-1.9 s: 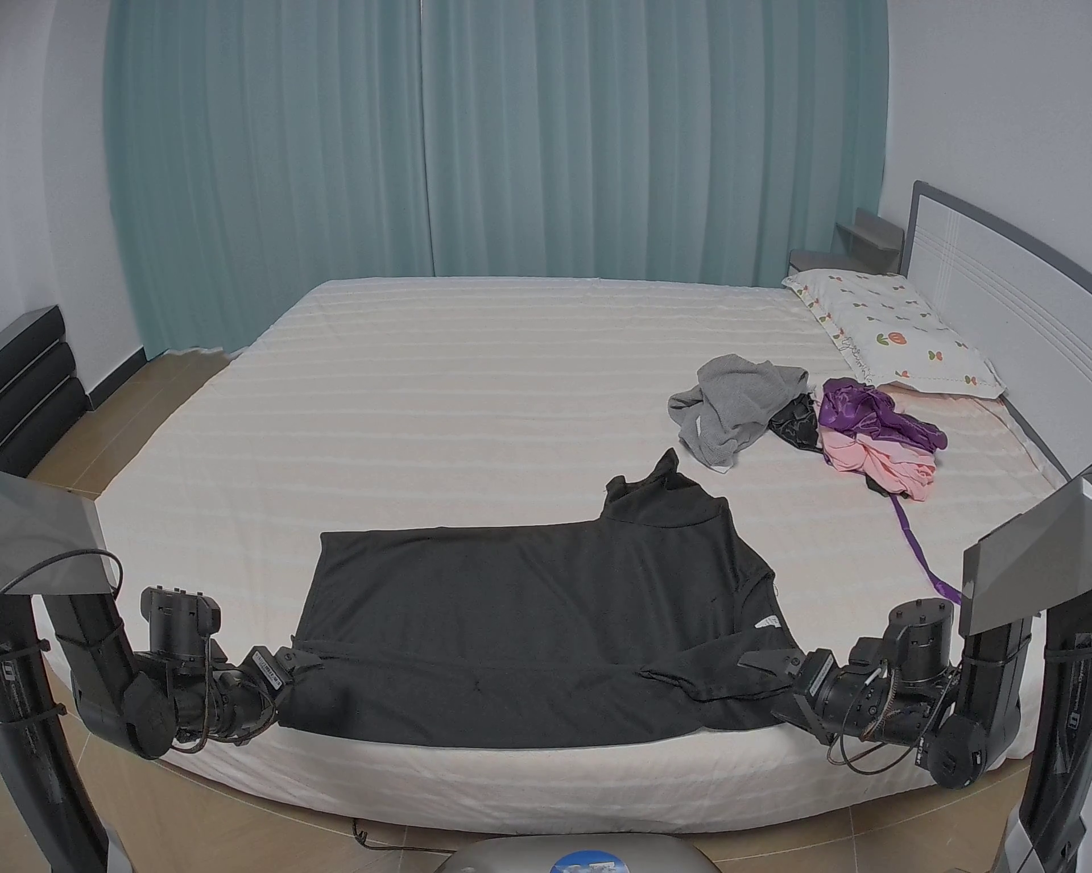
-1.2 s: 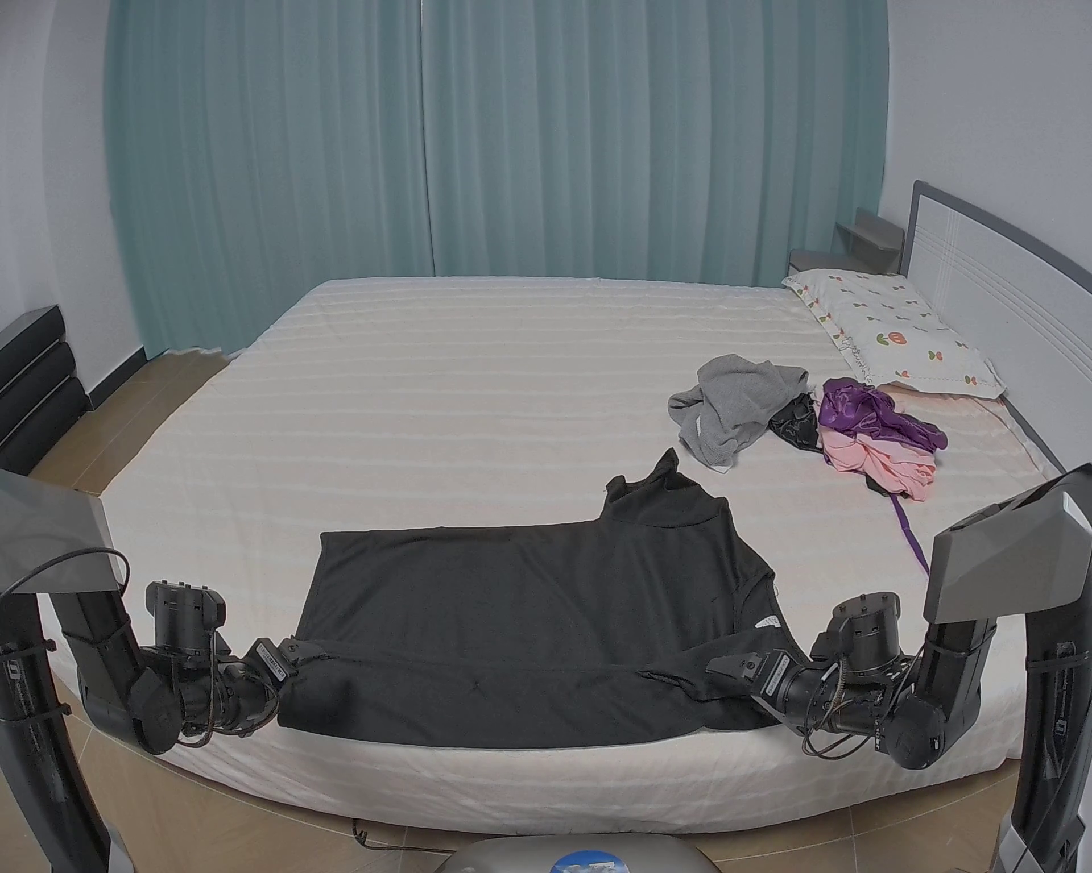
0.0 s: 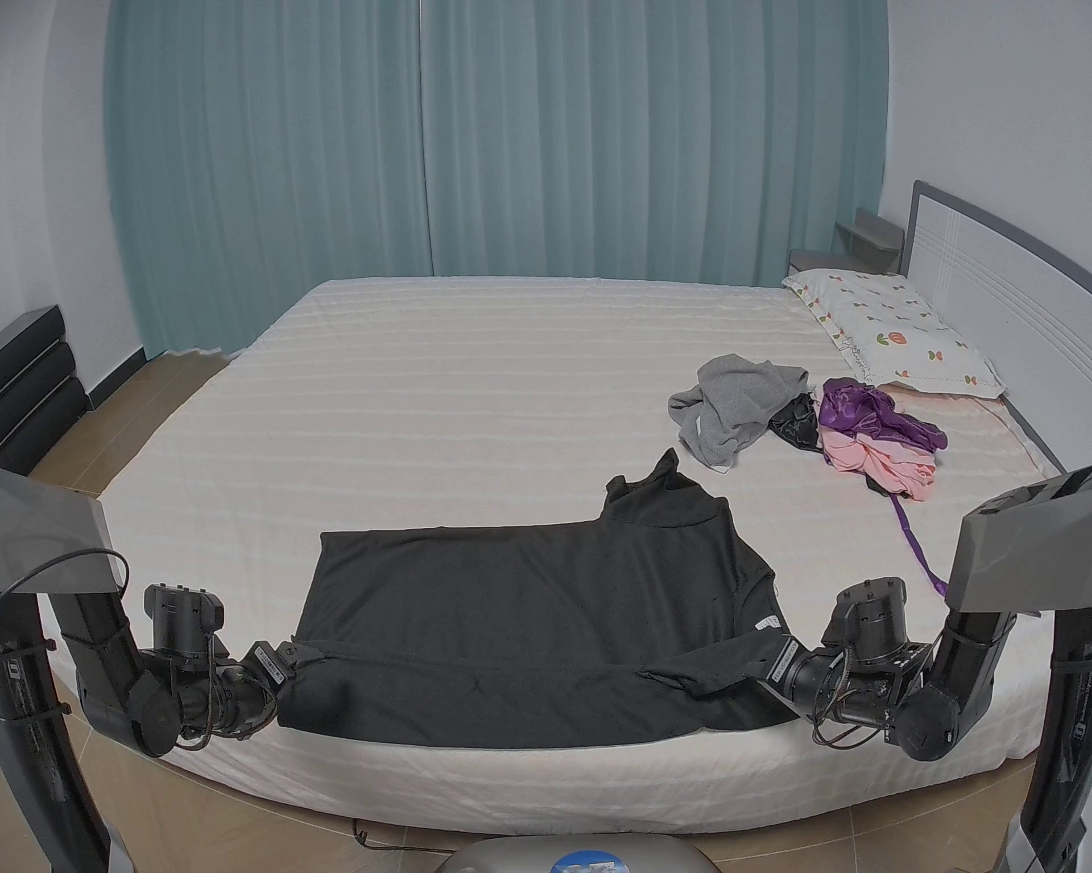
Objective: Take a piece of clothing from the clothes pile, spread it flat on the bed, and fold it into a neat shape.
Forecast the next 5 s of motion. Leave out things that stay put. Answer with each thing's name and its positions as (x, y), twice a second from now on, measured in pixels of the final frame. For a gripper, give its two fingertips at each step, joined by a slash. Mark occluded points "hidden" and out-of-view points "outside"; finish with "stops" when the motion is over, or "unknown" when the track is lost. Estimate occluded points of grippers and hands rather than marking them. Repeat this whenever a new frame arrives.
black T-shirt: (556, 624) (556, 624) (556, 624) (556, 624) (556, 624) (556, 630) (556, 637) (556, 643) (556, 653) (556, 662) (556, 664)
robot's left gripper: (278, 709)/(319, 658) (277, 710)/(319, 659) (277, 709)/(319, 658) (278, 708)/(317, 655) (275, 701)/(313, 646) (275, 702)/(313, 648) (275, 702)/(313, 648) (268, 699)/(306, 644) (254, 692)/(291, 636) stops
robot's right gripper: (749, 670)/(751, 672) (758, 669)/(761, 671) (748, 687)/(780, 709) (753, 637)/(804, 669) (732, 623)/(782, 653) (777, 630)/(779, 632) (762, 620)/(790, 641) (778, 583)/(816, 627) (776, 586)/(814, 629) (773, 590)/(812, 633) (771, 595)/(810, 638)

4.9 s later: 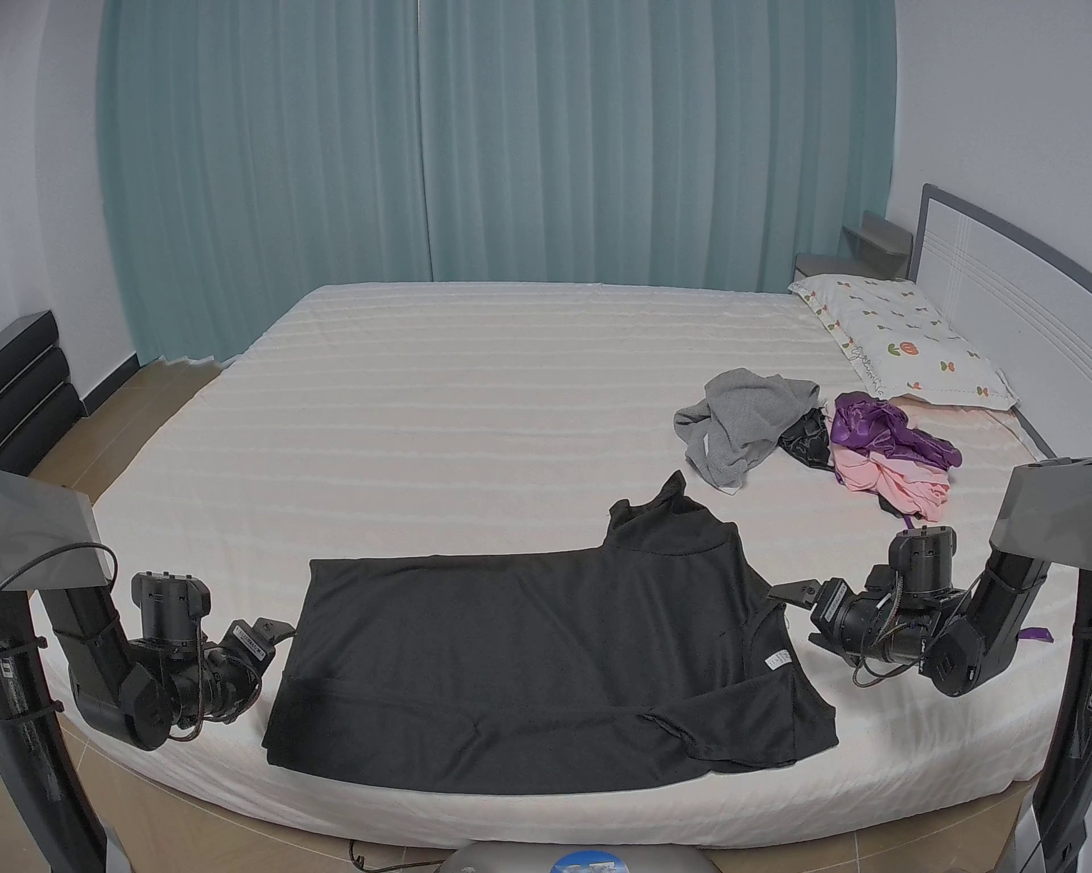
black T-shirt: (556, 662) (556, 674) (556, 684) (556, 684) (556, 684) (556, 684) (555, 682) (555, 682) (554, 680) (552, 676) (550, 671)
robot's left gripper: (254, 689)/(290, 633) (254, 693)/(290, 637) (259, 652)/(296, 597) (282, 589)/(324, 544) (299, 584)/(342, 543) (317, 575)/(323, 569) (309, 566)/(312, 564) (307, 565)/(310, 563) (305, 565)/(308, 562) (301, 563)/(303, 560) (292, 552)/(295, 549)
robot's right gripper: (772, 594)/(811, 637) (771, 597)/(810, 639) (768, 601)/(807, 644) (773, 622)/(809, 668) (780, 631)/(812, 680) (768, 623)/(803, 668) (729, 565)/(775, 600) (707, 515)/(758, 544) (696, 522)/(746, 550) (738, 532)/(740, 534) (749, 508)/(752, 510)

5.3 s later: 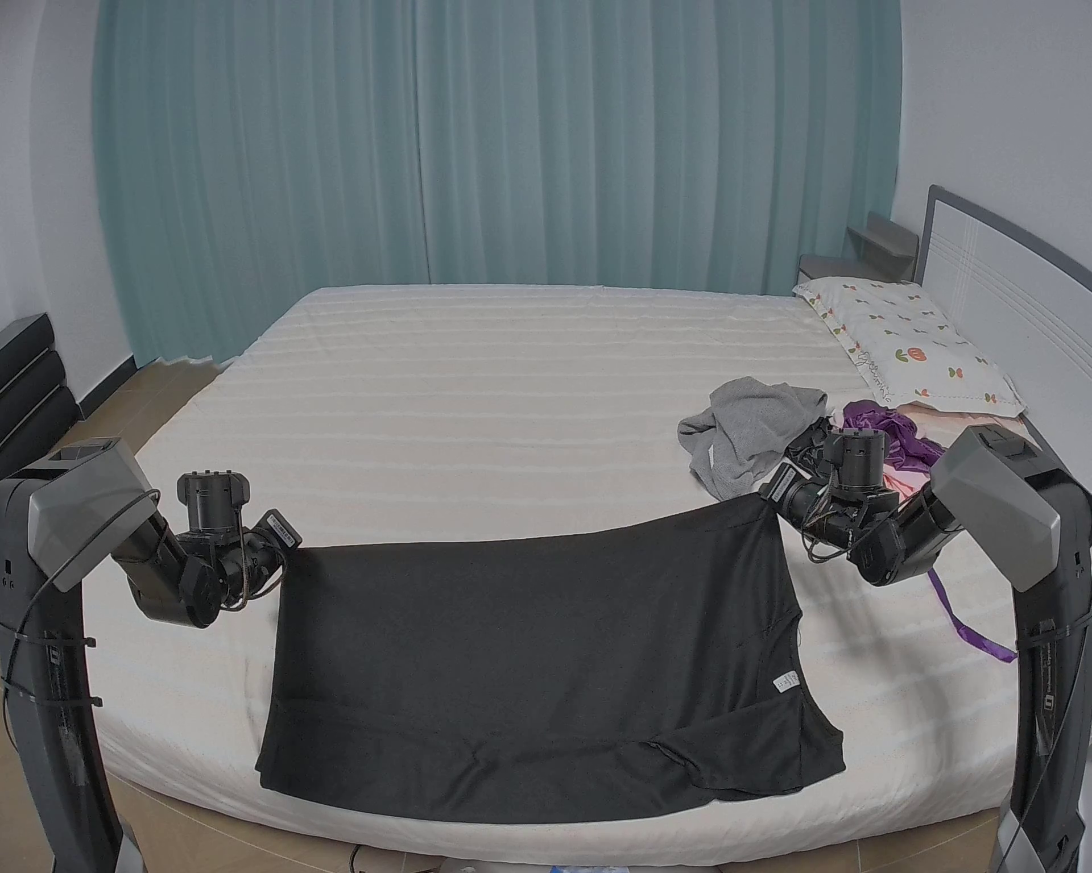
black T-shirt: (549, 668) (549, 671) (549, 683) (552, 702) (554, 713) stops
robot's left gripper: (286, 545)/(288, 542) (284, 544)/(286, 541) (282, 567)/(285, 564) (277, 599)/(280, 596) (285, 644)/(288, 642) (284, 667)/(287, 665) (274, 667)/(277, 664) (256, 693)/(303, 662) (254, 651)/(304, 612) (275, 645)/(315, 614) (282, 629)/(284, 626)
robot's right gripper: (765, 491)/(767, 493) (768, 495)/(771, 498) (774, 524)/(776, 526) (788, 563)/(790, 565) (793, 626)/(795, 627) (795, 645)/(798, 647) (802, 648)/(804, 649) (785, 662)/(814, 671) (775, 607)/(817, 634) (762, 603)/(804, 633) (760, 594)/(800, 630)

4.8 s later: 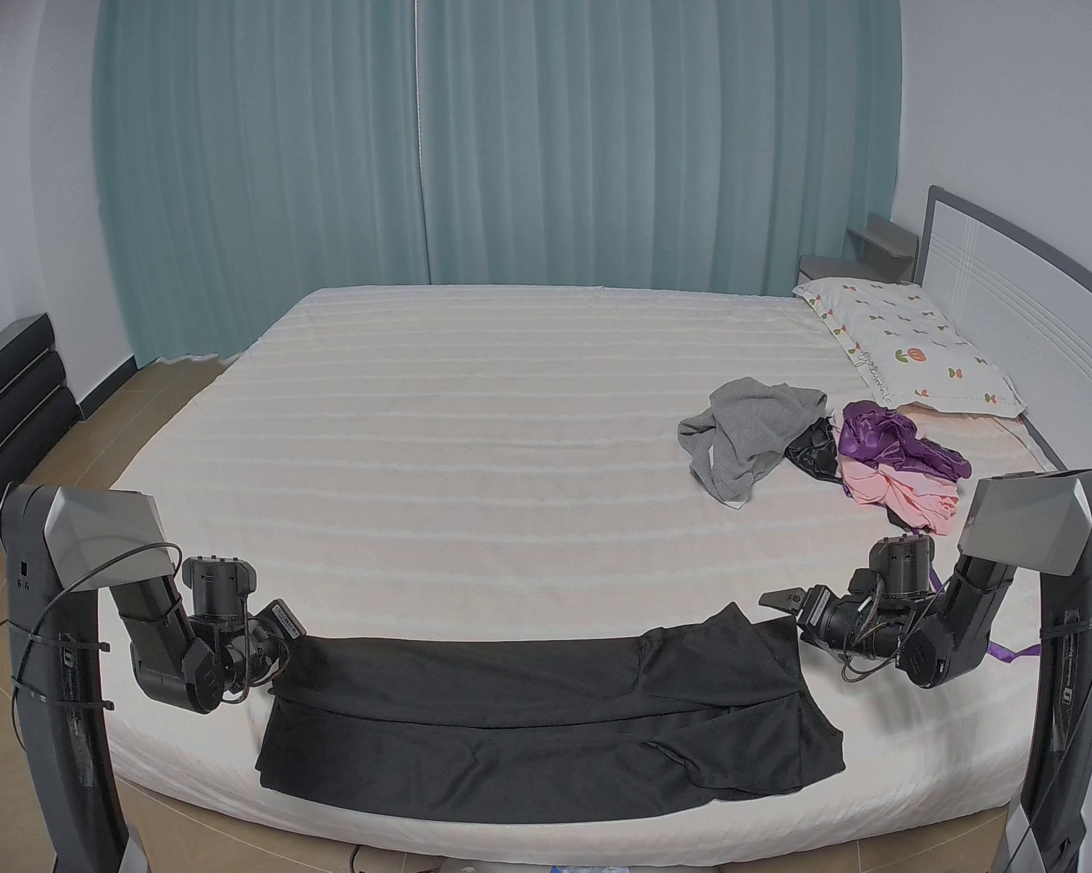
black T-shirt: (555, 720) (556, 718) (557, 717) (557, 717) (555, 720) (555, 720) (554, 719) (553, 718) (553, 718) (553, 703) (555, 680)
robot's left gripper: (285, 631)/(288, 629) (277, 626)/(280, 623) (276, 627)/(279, 625) (277, 621)/(279, 618) (279, 646)/(317, 610) (288, 639)/(309, 625) (276, 632)/(279, 630) (263, 634)/(288, 609) (251, 652)/(291, 604) (257, 668)/(298, 620) (280, 643)/(312, 583)
robot's right gripper: (763, 600)/(803, 635) (757, 594)/(797, 630) (790, 605)/(792, 607) (796, 598)/(804, 607) (789, 584)/(823, 628) (787, 596)/(822, 641) (791, 602)/(825, 646) (793, 605)/(826, 650) (798, 619)/(832, 664) (805, 630)/(835, 676) (802, 639)/(832, 684)

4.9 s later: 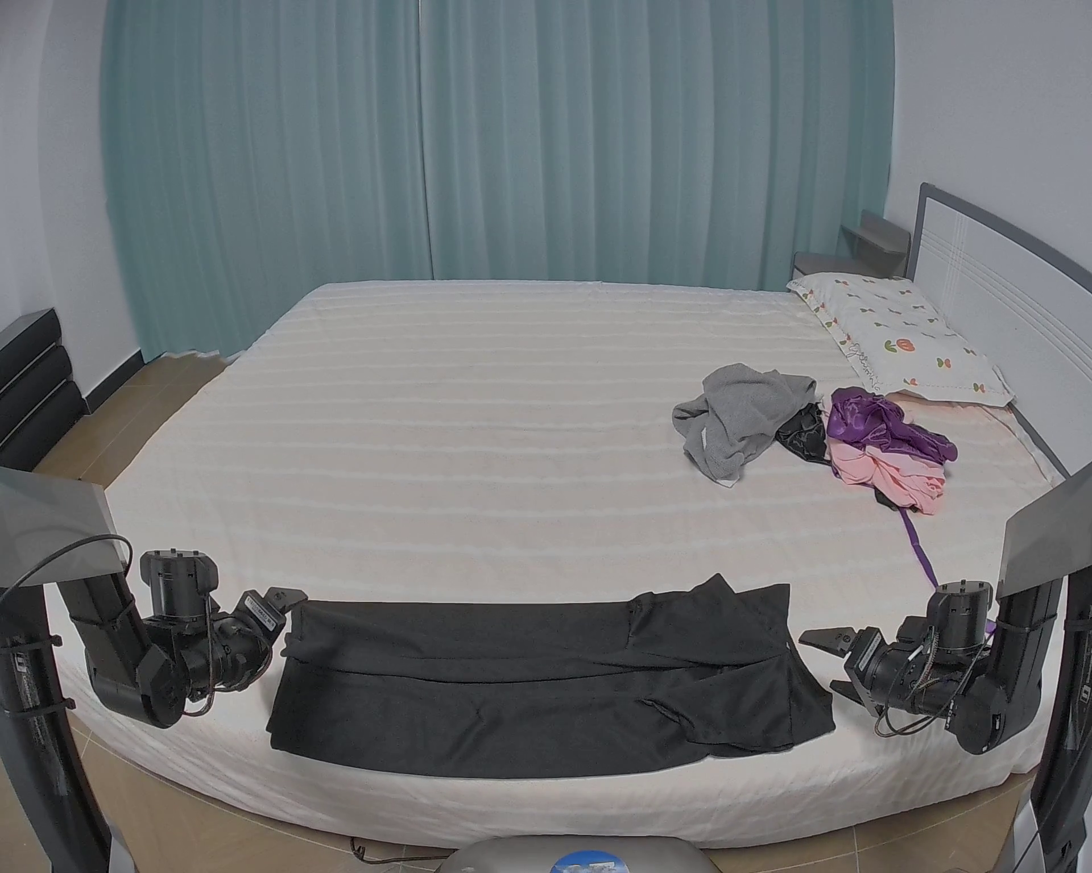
robot's left gripper: (270, 653)/(305, 597) (303, 616)/(340, 561) (299, 647)/(341, 600) (294, 657)/(336, 610) (272, 619)/(310, 569) (291, 613)/(336, 574) (299, 605)/(305, 600) (292, 600)/(295, 598) (273, 617)/(313, 572) (259, 624)/(297, 573) (272, 640)/(316, 596)

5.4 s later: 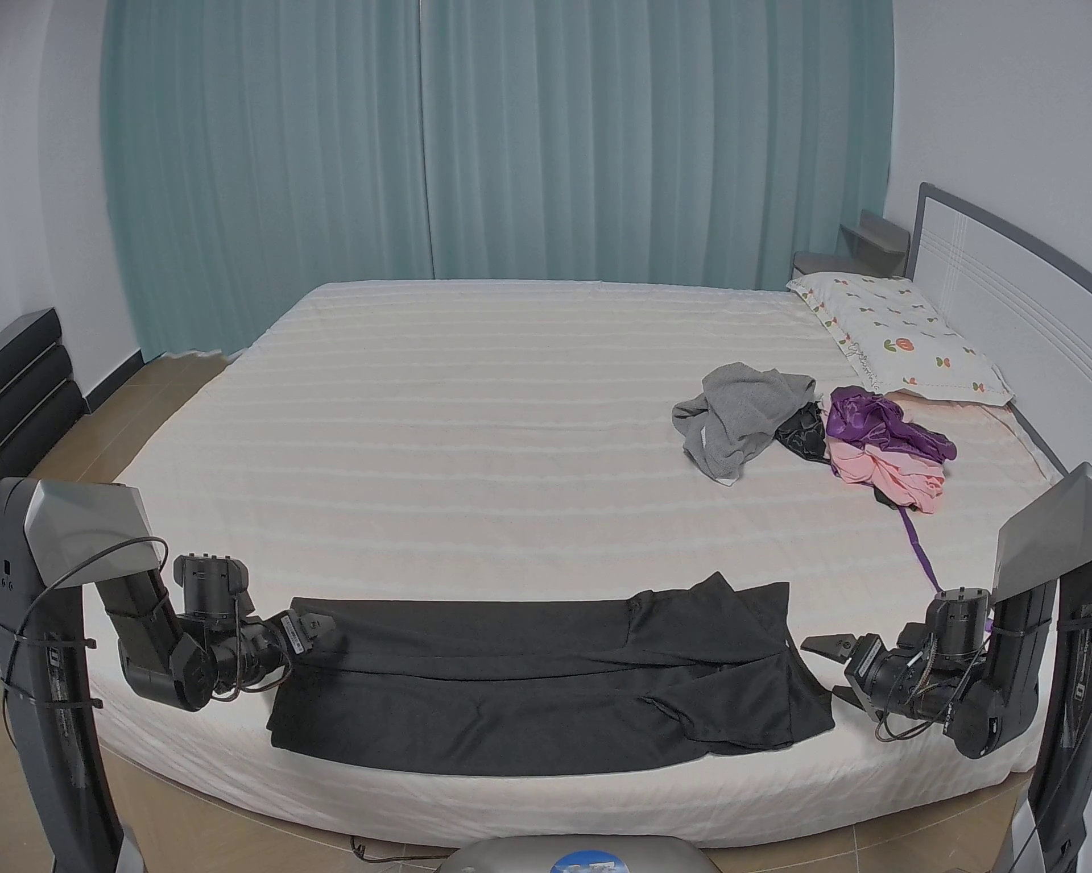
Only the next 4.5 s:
black T-shirt: (555, 679) (555, 679) (555, 679) (555, 679) (555, 661) (536, 655) (512, 654) (481, 653) (440, 654) (413, 658)
robot's left gripper: (276, 652)/(331, 625) (286, 662)/(343, 642) (312, 657)/(317, 655) (311, 657)/(315, 655) (312, 644)/(316, 641) (316, 631)/(320, 628) (331, 605)/(335, 602) (379, 586)/(384, 583) (441, 562)/(446, 560) (476, 590)/(518, 571)

